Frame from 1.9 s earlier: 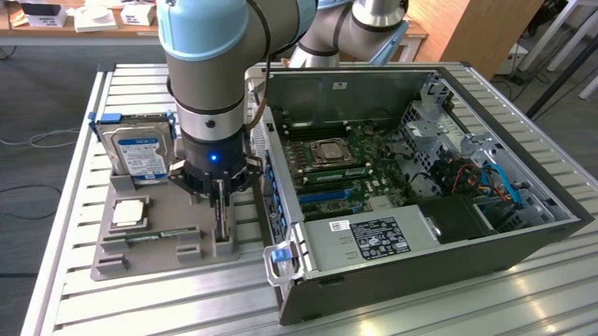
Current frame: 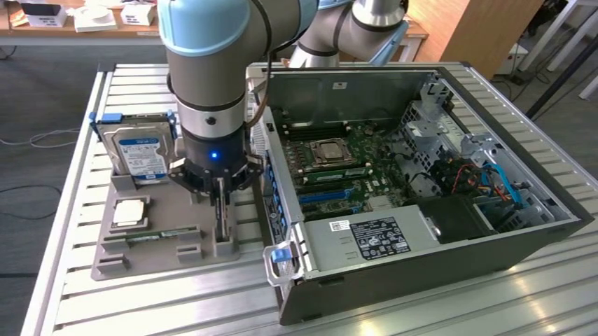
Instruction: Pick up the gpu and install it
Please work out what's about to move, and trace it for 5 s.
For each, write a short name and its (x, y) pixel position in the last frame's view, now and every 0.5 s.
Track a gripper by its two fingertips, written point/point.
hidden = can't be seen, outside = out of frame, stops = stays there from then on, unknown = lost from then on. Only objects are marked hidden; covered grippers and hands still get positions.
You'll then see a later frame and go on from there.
graphics card: (221, 203) (220, 195) (219, 187) (218, 179) (217, 171) (216, 161) (215, 148) (214, 135) (213, 121) (213, 115) (212, 108)
gripper: (225, 201)/(214, 202) (225, 197)/(214, 198) (224, 190)/(213, 190) (224, 180)/(212, 181) (223, 171)/(210, 171) (222, 160)/(209, 161) (221, 149)/(208, 149) (220, 137)/(206, 137) (219, 124)/(205, 125) (218, 114)/(204, 114) (218, 105)/(202, 105)

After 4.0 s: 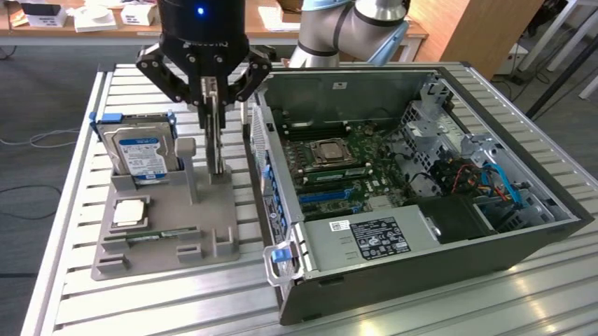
graphics card: (213, 121) (213, 115) (212, 108) (211, 101) (214, 97) (228, 96) (245, 95) (264, 95) (283, 94) (304, 95) (318, 95)
gripper: (219, 124)/(205, 125) (218, 114)/(204, 114) (218, 105)/(202, 105) (218, 101)/(202, 101) (221, 101)/(205, 101) (231, 100)/(216, 100) (248, 99)/(233, 99) (266, 98)/(252, 98) (284, 97)/(270, 97) (302, 96)/(288, 96) (318, 95)/(305, 95)

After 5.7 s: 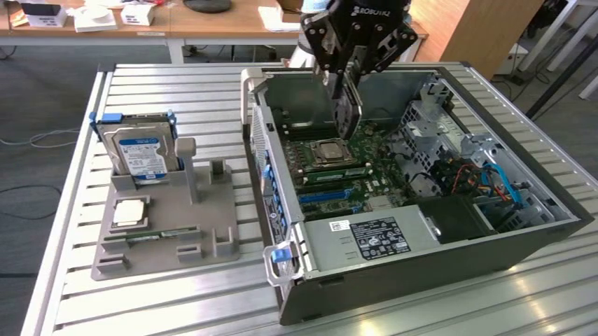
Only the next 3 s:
graphics card: (344, 95) (356, 95) (371, 94) (384, 94) (389, 94) stops
gripper: (341, 94)/(329, 94) (357, 93)/(345, 93) (372, 92)/(360, 92) (387, 91)/(375, 91) (393, 91)/(382, 91) stops

